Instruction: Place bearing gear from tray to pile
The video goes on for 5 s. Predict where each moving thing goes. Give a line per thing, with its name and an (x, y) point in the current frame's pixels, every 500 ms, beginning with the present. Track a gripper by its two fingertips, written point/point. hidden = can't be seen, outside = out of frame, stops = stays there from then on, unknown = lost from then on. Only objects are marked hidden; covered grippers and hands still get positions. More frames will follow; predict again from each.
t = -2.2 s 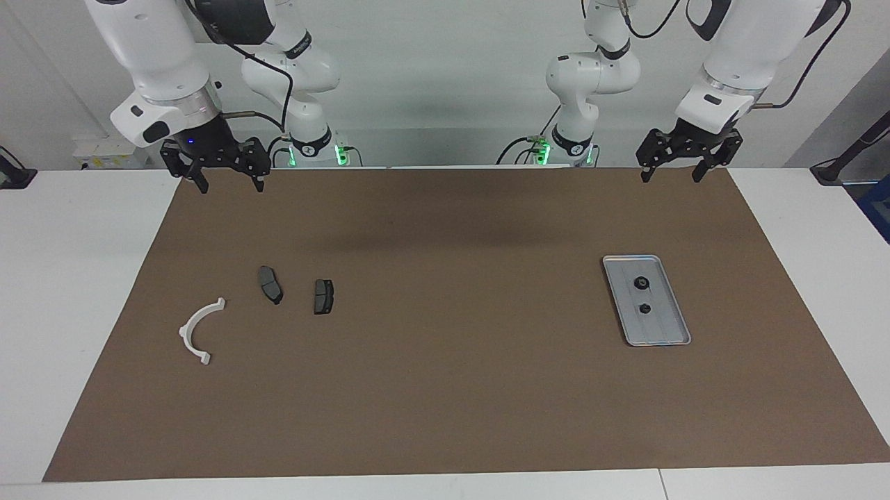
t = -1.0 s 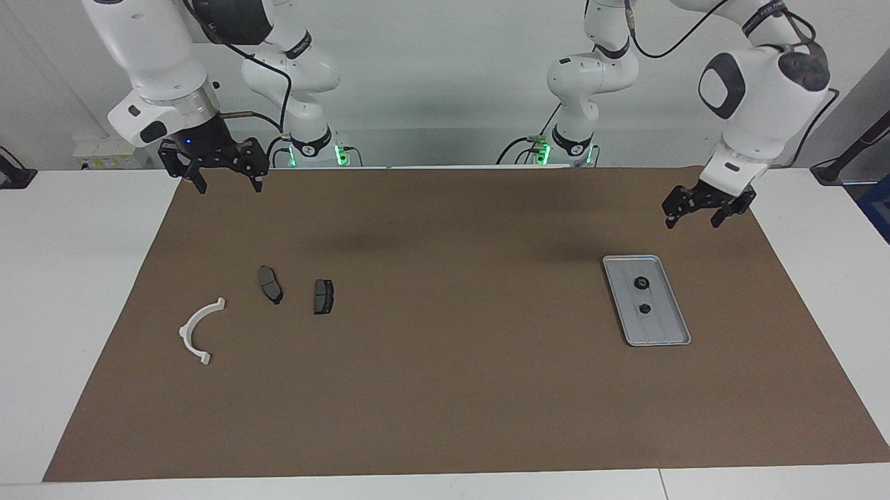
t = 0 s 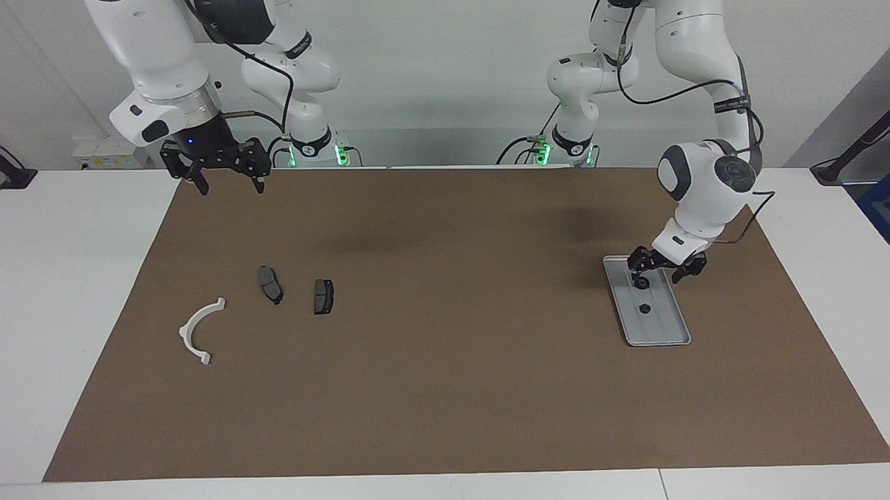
large black bearing gear: (641, 283) (641, 283) (641, 283) (641, 283) (641, 283) (640, 282) (590, 271) (488, 266) (465, 284) stops
robot's left gripper: (638, 277)/(676, 279) (631, 279)/(668, 282) (629, 277)/(666, 280) (628, 278)/(664, 280) (627, 282)/(660, 283) (634, 285)/(647, 285) (607, 277)/(621, 275) (462, 261)/(475, 257) (463, 290)/(475, 285) (456, 293)/(483, 282) (563, 258)/(604, 248)
robot's right gripper: (207, 191)/(259, 190) (207, 190)/(259, 189) (206, 189)/(258, 188) (216, 196)/(268, 193) (260, 237)/(306, 236) (279, 263)/(322, 264) (281, 269)/(324, 270) (277, 270)/(319, 271) (275, 270)/(318, 271) (276, 269)/(318, 271) (339, 258)/(378, 266)

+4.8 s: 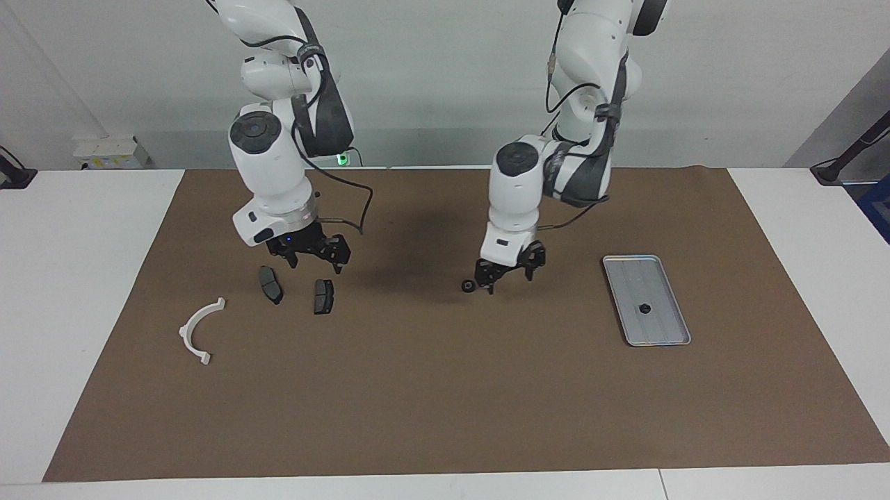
large black bearing gear: (467, 286) (467, 286) (467, 286) (467, 286) (467, 286) (464, 286) (455, 286) (381, 291) (299, 314) (264, 353) (260, 360)
small black bearing gear: (645, 308) (645, 308) (645, 308) (645, 308) (645, 308) (645, 308) (645, 308) (645, 308) (623, 290) (571, 253) (481, 242)
robot's left gripper: (493, 291)/(528, 279) (671, 227)/(717, 223) (660, 292)/(700, 290) (641, 298)/(675, 296) (634, 296)/(667, 295) (632, 300)/(665, 299) (631, 306)/(663, 305) (637, 309)/(654, 309) (647, 305)/(656, 304) (564, 253)/(574, 251) (478, 244)/(487, 242)
robot's right gripper: (297, 265)/(338, 271) (400, 250)/(436, 260) (446, 251)/(480, 262) (452, 273)/(482, 284) (451, 279)/(481, 290) (454, 281)/(477, 290) (455, 284)/(467, 289) (380, 285)/(396, 288) (264, 316)/(281, 315) (256, 356)/(272, 353) (252, 361)/(268, 359)

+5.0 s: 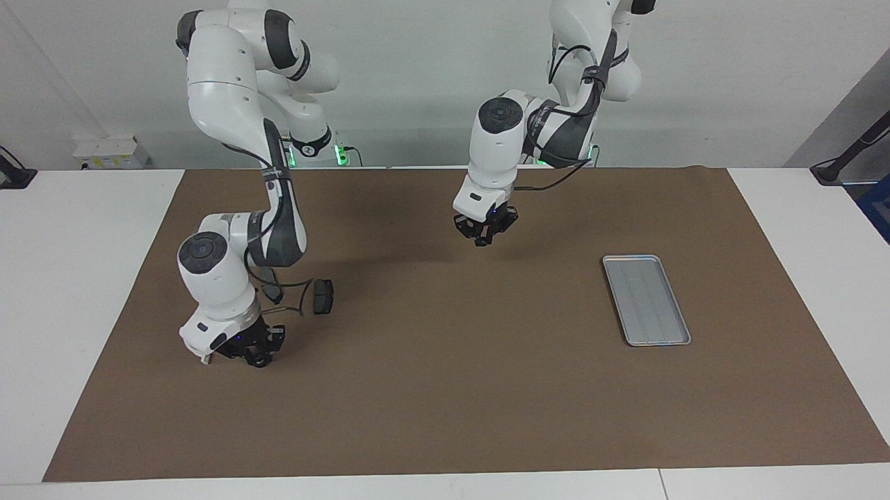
small black bearing gear: (481, 242) (483, 245) (474, 253) (470, 263) stops
robot's left gripper: (478, 244)/(487, 242) (479, 248)/(489, 246) (470, 255)/(479, 254) (466, 265)/(475, 264) (468, 267)/(477, 266) (468, 270)/(476, 268) (463, 271)/(485, 268) (496, 253)/(535, 243) (698, 188)/(748, 179) (656, 170)/(703, 166) (643, 173)/(687, 170)
robot's right gripper: (252, 361)/(268, 359) (239, 359)/(278, 352) (231, 323)/(277, 316) (243, 292)/(289, 293) (260, 286)/(304, 290) (274, 283)/(317, 289) (276, 283)/(319, 289) (283, 281)/(325, 288) (355, 261)/(394, 276) (432, 244)/(467, 259) (460, 258)/(491, 272)

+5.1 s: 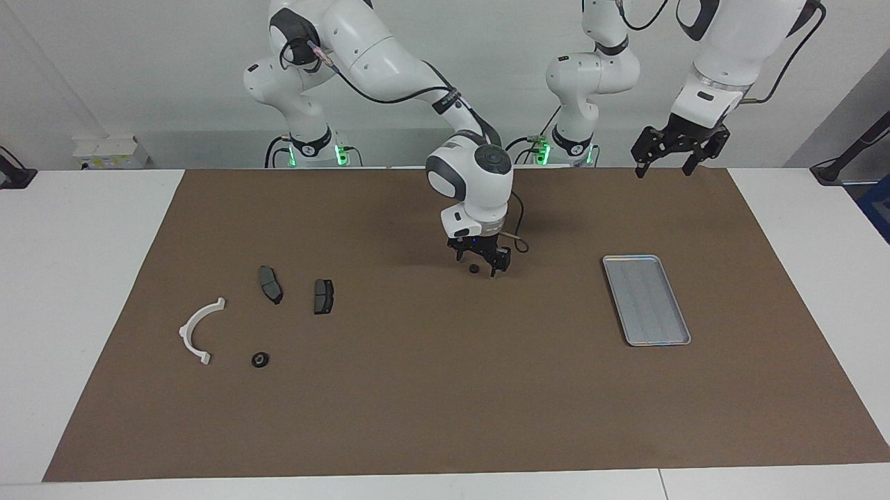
small black bearing gear: (473, 268) (473, 268) (477, 271) (450, 280) (376, 296) (294, 331) (296, 347) stops
robot's left gripper: (642, 174)/(686, 171) (647, 182)/(692, 179) (649, 185)/(694, 182) (650, 185)/(695, 183) (659, 185)/(703, 182) (658, 185)/(702, 182) (657, 185)/(702, 182) (660, 175)/(705, 172) stops
robot's right gripper: (461, 260)/(492, 275) (461, 267)/(489, 280) (471, 274)/(481, 278) (455, 277)/(465, 282) (356, 297)/(368, 301) (281, 333)/(294, 334) (288, 352)/(301, 352) (281, 352)/(306, 352) (259, 329)/(302, 330) (251, 325)/(295, 326) (239, 277)/(285, 280)

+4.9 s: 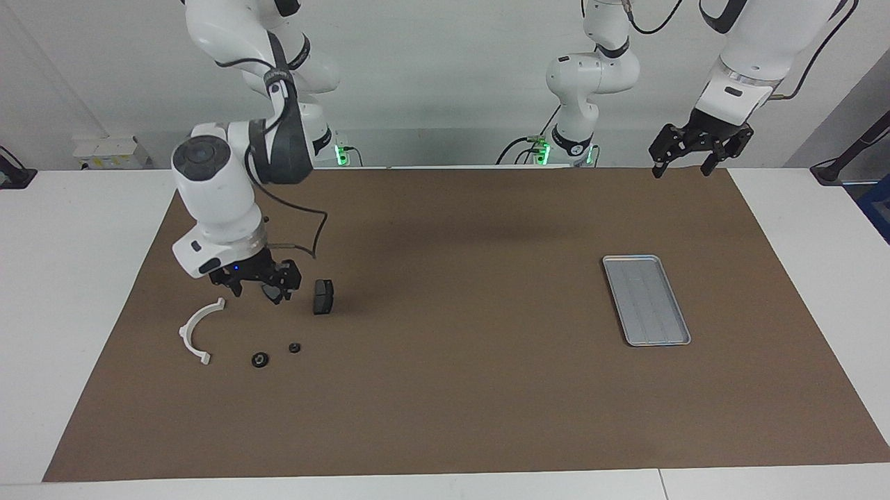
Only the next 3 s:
robot's right gripper: (241, 295)/(287, 298) (222, 189)/(272, 191) (219, 166)/(270, 166) (224, 167)/(274, 165) (224, 184)/(272, 183) (218, 176)/(267, 175) unknown

